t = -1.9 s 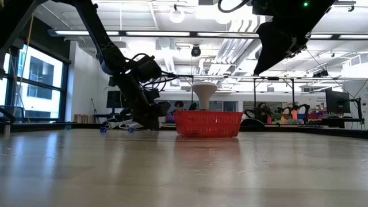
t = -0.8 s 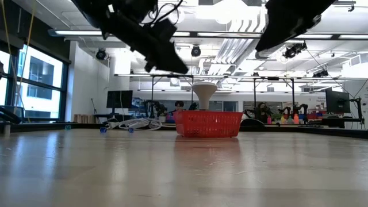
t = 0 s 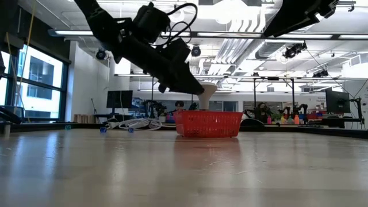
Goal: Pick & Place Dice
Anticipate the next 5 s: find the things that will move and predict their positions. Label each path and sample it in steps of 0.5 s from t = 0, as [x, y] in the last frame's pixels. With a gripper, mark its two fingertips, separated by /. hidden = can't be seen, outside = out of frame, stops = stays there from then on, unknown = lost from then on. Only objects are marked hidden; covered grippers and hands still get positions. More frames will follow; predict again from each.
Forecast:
blue die: [103, 130] [103, 130] [103, 130] [103, 130] [103, 130] [103, 130] [104, 130] [121, 120] [181, 81] [204, 85] hidden
robot's left gripper: [200, 92]/[202, 90] [199, 93]/[203, 90] [159, 77]/[161, 73] [111, 98]/[112, 97] [96, 118]/[102, 118] [103, 128]/[109, 128] [100, 134]/[103, 134] [117, 122]/[118, 123] [185, 77]/[186, 75] [204, 88]/[204, 86] [203, 92]/[205, 90]
robot's right gripper: [266, 34]/[273, 34] [265, 34]/[273, 34] [265, 37]/[273, 36] [259, 45]/[268, 44] [258, 47]/[267, 46] [257, 47]/[266, 46] stops

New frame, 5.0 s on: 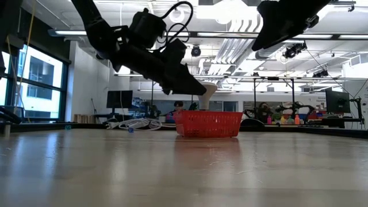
blue die: [131, 131] [131, 131] [131, 131] [131, 131] [131, 131] [132, 131] [133, 131] [133, 131] [148, 112] hidden hidden
robot's left gripper: [203, 92]/[205, 90] [197, 94]/[201, 92] [150, 91]/[159, 90] [128, 112]/[138, 112] [127, 129]/[136, 130] [126, 132]/[136, 134] [127, 134]/[134, 135] [129, 134]/[131, 134] [141, 119]/[143, 119] [191, 66]/[193, 65] [198, 85]/[201, 84]
robot's right gripper: [254, 48]/[263, 46] [254, 57]/[262, 53] [253, 55]/[262, 50] [254, 55]/[262, 51] [254, 57]/[262, 52] [254, 56]/[262, 52] [255, 58]/[263, 54] [254, 58]/[262, 54] stops

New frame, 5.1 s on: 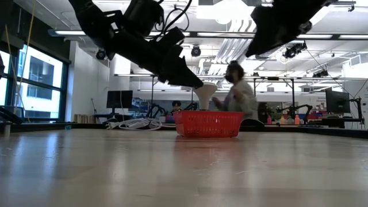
robot's left gripper: [199, 85]/[201, 84] [200, 86]/[202, 86] [199, 88]/[200, 89] [196, 93]/[197, 94] [172, 86]/[174, 86] [85, 97]/[91, 98] [83, 109]/[89, 110] [96, 101]/[98, 103] [75, 113]/[76, 116] [73, 117]/[72, 120] [66, 123]/[65, 126]
robot's right gripper: [248, 56]/[257, 53] [212, 52]/[221, 52] [190, 68]/[199, 71] [192, 66]/[200, 69] [229, 58]/[236, 57] [235, 55]/[242, 54] [237, 53]/[244, 53] [235, 52]/[242, 53] [235, 52]/[242, 53] [236, 52]/[242, 53] [238, 56]/[244, 56]

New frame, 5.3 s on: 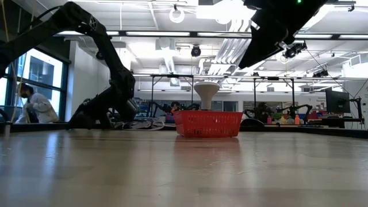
teal die: [68, 127] [69, 127] [70, 127] [76, 121] [91, 104] hidden hidden hidden hidden hidden hidden
robot's left gripper: [66, 124]/[64, 127] [66, 128]/[65, 130] [69, 129]/[68, 130] [69, 126]/[69, 127] [82, 107]/[82, 107] [167, 89]/[166, 88] [194, 104]/[195, 104] [198, 105]/[200, 105] [183, 80]/[184, 80] [154, 60]/[153, 57] [104, 83]/[99, 80]
robot's right gripper: [241, 67]/[247, 66] [242, 68]/[247, 67] [242, 69]/[247, 68] [243, 69]/[248, 69] [243, 69]/[247, 70] [242, 69]/[246, 69] [242, 65]/[246, 67] [240, 63]/[244, 65] [235, 60]/[239, 61] [222, 63]/[225, 65] [222, 63]/[224, 64]

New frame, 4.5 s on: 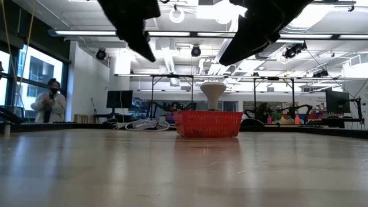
robot's left gripper: [154, 60]/[153, 57] [104, 83]/[99, 80] [85, 75]/[77, 73] [91, 76]/[84, 74] [123, 72]/[122, 73] [146, 84]/[146, 82] [165, 94]/[165, 92] [166, 97]/[166, 95] [166, 97]/[166, 95] [166, 97]/[166, 95] [142, 94]/[143, 91]
robot's right gripper: [222, 63]/[225, 65] [222, 63]/[224, 64] [218, 66]/[218, 66] [228, 68]/[228, 68] [261, 93]/[261, 93] [250, 101]/[250, 101] [235, 95]/[235, 95] [239, 100]/[239, 100] [239, 105]/[239, 105] [239, 105]/[239, 105] [251, 106]/[251, 106]

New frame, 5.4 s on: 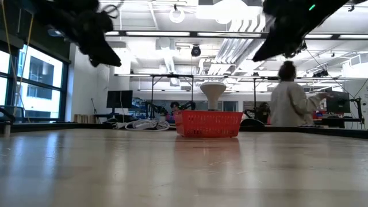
robot's left gripper: [121, 64]/[120, 61] [99, 66]/[97, 62] [90, 70]/[87, 66] [89, 71]/[85, 67] [93, 72]/[90, 69] [94, 69]/[91, 65] [94, 69]/[91, 66] [99, 53]/[97, 50] [99, 50]/[97, 46] stops
robot's right gripper: [251, 66]/[251, 66] [286, 58]/[286, 58] [290, 62]/[290, 62] [288, 51]/[288, 51] [288, 44]/[288, 44] [282, 38]/[282, 38] [280, 60]/[280, 60] [281, 64]/[281, 64] stops

